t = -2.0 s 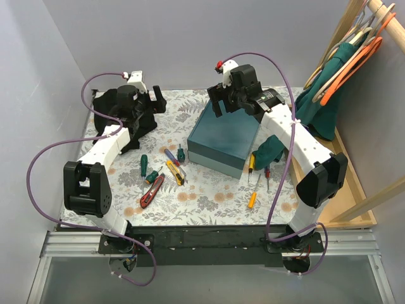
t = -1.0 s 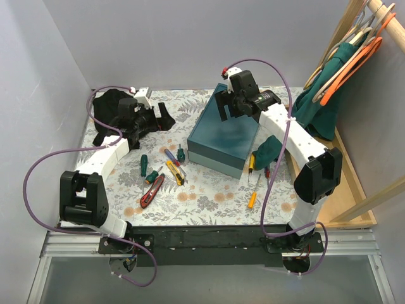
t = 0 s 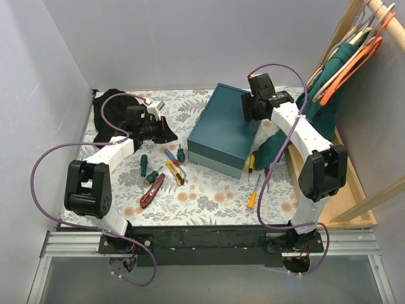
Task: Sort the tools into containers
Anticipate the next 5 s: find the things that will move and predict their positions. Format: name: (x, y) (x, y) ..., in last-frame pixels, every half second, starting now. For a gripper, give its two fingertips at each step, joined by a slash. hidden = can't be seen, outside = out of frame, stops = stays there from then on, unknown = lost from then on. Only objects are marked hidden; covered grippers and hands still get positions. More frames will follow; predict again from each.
teal drawer box: (224, 131) (226, 130) (228, 130) (231, 127) stops
yellow and black screwdriver: (251, 167) (251, 167) (252, 167) (259, 168) hidden hidden hidden hidden hidden hidden hidden
robot's left gripper: (177, 137)/(178, 137) (191, 143)/(192, 143) (196, 142)/(196, 142) (201, 140)/(202, 141) (198, 129)/(203, 130) (186, 124)/(199, 125) (185, 120)/(198, 119) (181, 118)/(195, 115) (182, 115)/(195, 111) (192, 117)/(204, 113) (184, 107)/(196, 102)
robot's right gripper: (250, 118)/(267, 115) (253, 104)/(266, 102) (256, 105)/(272, 104) (242, 94)/(255, 94) (237, 88)/(251, 87) (232, 85)/(247, 80) (228, 113)/(242, 108) (231, 117)/(244, 111) stops

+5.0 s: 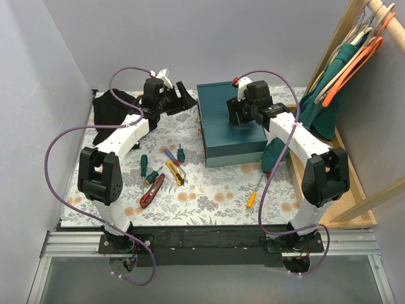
clear plastic drawer: (227, 122) (227, 122) (227, 122) (225, 122) (209, 124) (196, 126) stops
long green screwdriver: (144, 174) (144, 174) (144, 174) (144, 174) (144, 174) (144, 174) (144, 174) (144, 171) (144, 153) (177, 121) (193, 127)
robot's left gripper: (184, 107)/(197, 102) (185, 114)/(195, 110) (190, 121)/(201, 116) (185, 123)/(196, 117) (166, 126)/(178, 120) (146, 129)/(162, 123) (131, 149)/(147, 149) (139, 164)/(149, 165) (145, 126)/(152, 127) (178, 96)/(183, 96) (156, 98)/(168, 96)
robot's right gripper: (230, 119)/(244, 113) (230, 119)/(244, 113) (231, 118)/(245, 113) (233, 118)/(247, 112) (234, 117)/(248, 111) (235, 117)/(249, 111) (236, 116)/(250, 110) (238, 117)/(252, 111) stops

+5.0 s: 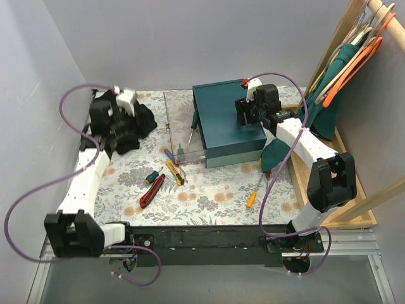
long green screwdriver: (194, 127) (187, 126) (186, 125) (186, 125) (186, 125) (174, 127) stops
stubby green screwdriver with orange cap: (153, 175) (153, 175) (152, 170) (140, 134) (176, 104) hidden hidden hidden hidden hidden hidden
robot's left gripper: (141, 122)/(154, 126) (144, 172)/(152, 179) (147, 177)/(152, 181) (135, 138)/(142, 140) (176, 107)/(181, 107) (149, 97)/(158, 94) (147, 126)/(152, 124) (150, 145)/(159, 140) (164, 151)/(170, 147) (166, 150)/(175, 145) (170, 153)/(178, 148)
robot's right gripper: (239, 118)/(253, 112) (239, 118)/(253, 112) (239, 118)/(254, 112) (239, 118)/(254, 112) (239, 118)/(254, 112) (243, 122)/(257, 116) (239, 137)/(247, 124) (234, 163)/(234, 146) (231, 146)/(236, 131) (232, 145)/(239, 129) (235, 143)/(243, 128)

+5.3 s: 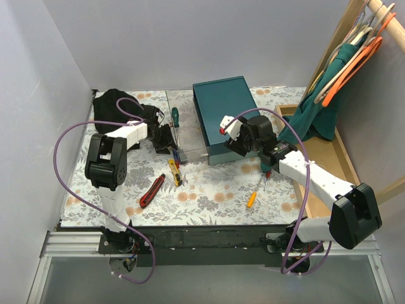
blue and red screwdriver: (177, 163) (171, 161) (153, 152) (172, 123) hidden hidden hidden (194, 115) (186, 112) stops
yellow utility knife: (175, 173) (172, 174) (158, 178) stops
robot's left gripper: (169, 153)/(177, 149) (162, 153)/(166, 151) (147, 134)/(150, 133) (167, 91)/(168, 90) (155, 101)/(164, 91) (154, 145)/(164, 134) (172, 157)/(184, 149) (167, 162)/(179, 153) (161, 162)/(174, 154) (171, 160)/(184, 151) (165, 162)/(180, 153)
robot's right gripper: (235, 142)/(244, 128) (236, 142)/(245, 127) (234, 135)/(244, 121) (235, 134)/(245, 120) (235, 133)/(245, 120) (236, 133)/(246, 119) stops

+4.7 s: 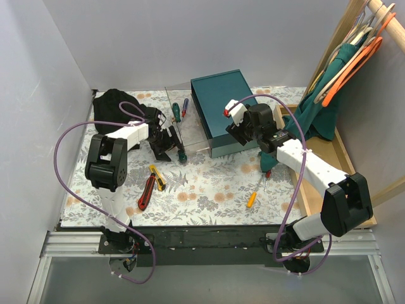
stubby green screwdriver: (182, 155) (179, 156) (177, 158) (177, 160) (181, 162) (182, 163) (183, 162) (181, 161) (162, 139) (175, 89) (183, 110)
robot's left gripper: (170, 160)/(183, 151) (164, 162)/(179, 153) (157, 164)/(171, 155) (153, 146)/(163, 150) (171, 154)/(174, 164) (178, 162)/(180, 169) (173, 158)/(178, 168) (179, 157)/(185, 165) (166, 160)/(169, 164) (162, 101)/(166, 102) (176, 104)/(185, 96)
robot's right gripper: (237, 132)/(248, 119) (238, 132)/(249, 118) (240, 129)/(252, 116) (241, 130)/(253, 116) (241, 130)/(253, 116) (241, 131)/(253, 117) (241, 131)/(253, 117) (241, 131)/(253, 117) (241, 131)/(253, 117) (238, 129)/(250, 115) (240, 148)/(246, 129)

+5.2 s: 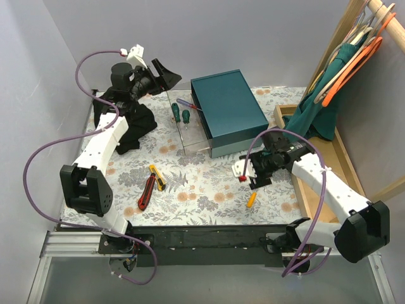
orange screwdriver: (254, 193) (254, 193) (254, 193) (233, 164) (206, 128) (189, 119) (184, 124) stops
small red screwdriver: (268, 176) hidden hidden hidden (268, 176) (268, 176) (268, 176) (274, 177) (290, 180) stops
robot's left gripper: (167, 80)/(180, 76) (153, 89)/(170, 86) (152, 90)/(170, 88) (152, 92)/(169, 89) (149, 94)/(167, 91) (148, 94)/(167, 91) (143, 91)/(164, 88) (143, 94)/(163, 91) (144, 94)/(163, 91) (148, 98)/(168, 95) (148, 98)/(167, 96)
robot's right gripper: (251, 183)/(245, 166) (256, 200)/(245, 189) (248, 199)/(245, 196) (216, 144)/(216, 144) (193, 108)/(193, 108) (183, 100)/(189, 95) (231, 139)/(233, 133) (251, 161)/(251, 160) (272, 172)/(273, 170) (268, 161)/(278, 155) (270, 165)/(279, 162)

